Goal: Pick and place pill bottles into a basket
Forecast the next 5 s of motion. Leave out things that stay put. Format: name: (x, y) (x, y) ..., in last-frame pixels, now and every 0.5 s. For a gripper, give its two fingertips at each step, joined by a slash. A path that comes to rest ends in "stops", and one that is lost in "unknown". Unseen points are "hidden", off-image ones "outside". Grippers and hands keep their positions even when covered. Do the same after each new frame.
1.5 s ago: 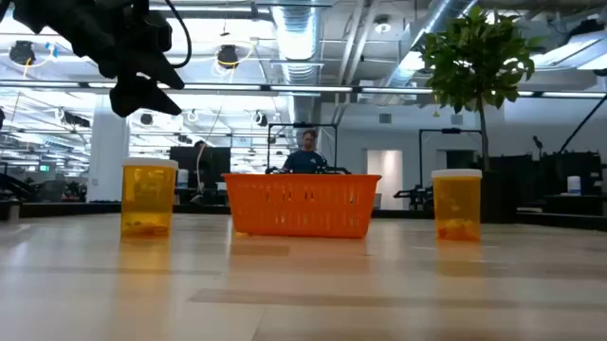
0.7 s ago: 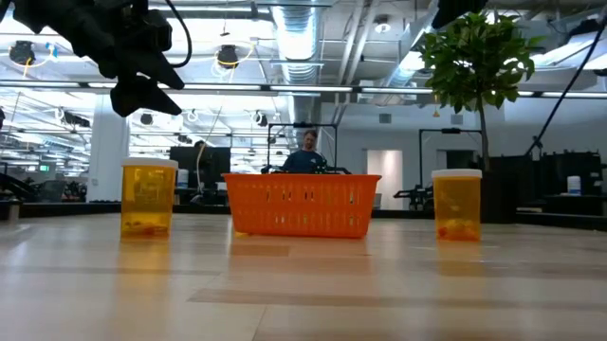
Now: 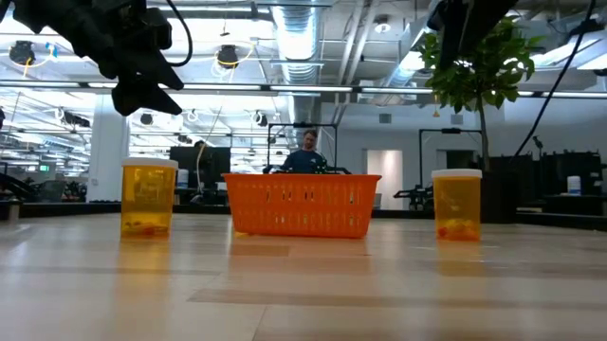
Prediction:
robot's right gripper: (464, 53)/(442, 70) (483, 89)/(446, 100) (476, 126)/(439, 131) (494, 141)/(454, 149) (473, 145)/(435, 149) (479, 148)/(440, 153) (494, 165)/(436, 167) (486, 182)/(427, 180) (484, 192)/(425, 191) (485, 192)/(430, 192) (476, 192)/(435, 192)

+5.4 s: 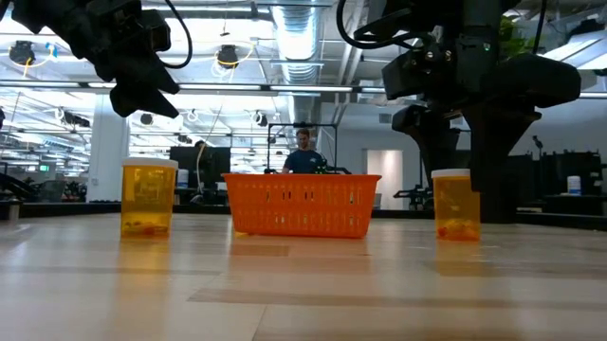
amber pill bottle with white cap: (457, 205) (458, 205) (452, 191) (434, 152) (404, 113) (366, 111) (345, 132) (339, 152) (336, 173) (337, 194) (338, 196)
robot's right gripper: (474, 192)/(435, 192) (470, 192)/(441, 192) (471, 184)/(443, 185) (445, 139)/(422, 144) (412, 94)/(393, 102) (374, 100)/(358, 108) (344, 104)/(326, 110) (353, 140)/(331, 144) (357, 178)/(331, 179) (352, 178)/(324, 178) (357, 174)/(327, 175)

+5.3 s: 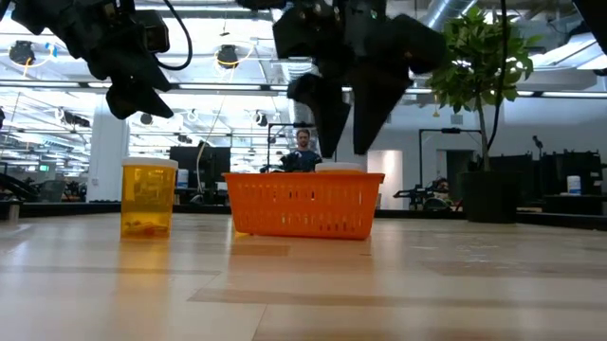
robot's right gripper: (358, 154)/(328, 158) (369, 110)/(346, 111) (346, 116)/(344, 107) (340, 124)/(334, 127) (337, 132)/(336, 138) (329, 130)/(328, 135) (341, 151)/(336, 155) (342, 169)/(336, 171) (337, 175)/(332, 175) stops

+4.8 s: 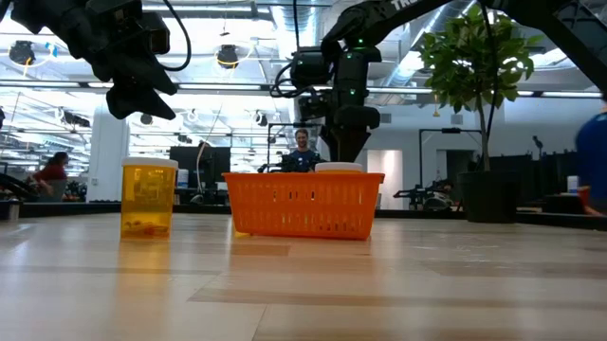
robot's right gripper: (341, 175)/(334, 175) (338, 175)/(332, 175) (337, 175)/(330, 175) (336, 174)/(329, 174) (333, 174)/(327, 174) (332, 174)/(327, 174) (338, 175)/(332, 175) (336, 175)/(329, 174) (324, 173)/(319, 171) (335, 175)/(329, 173) (335, 175)/(329, 173)

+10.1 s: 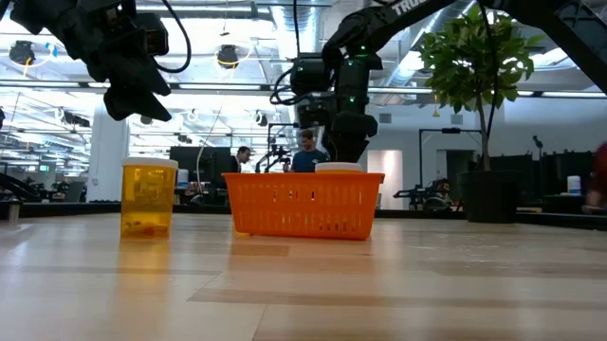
amber pill bottle with white cap: hidden hidden hidden hidden hidden hidden hidden hidden hidden (324, 166) (300, 127)
robot's right gripper: (339, 184)/(334, 184) (336, 187)/(331, 186) (334, 187)/(329, 185) (331, 187)/(325, 185) (334, 199)/(326, 198) (328, 201)/(320, 199) (330, 202)/(324, 199) (331, 202)/(327, 200) (348, 200)/(343, 200) (327, 156)/(322, 158) (305, 114)/(299, 121)

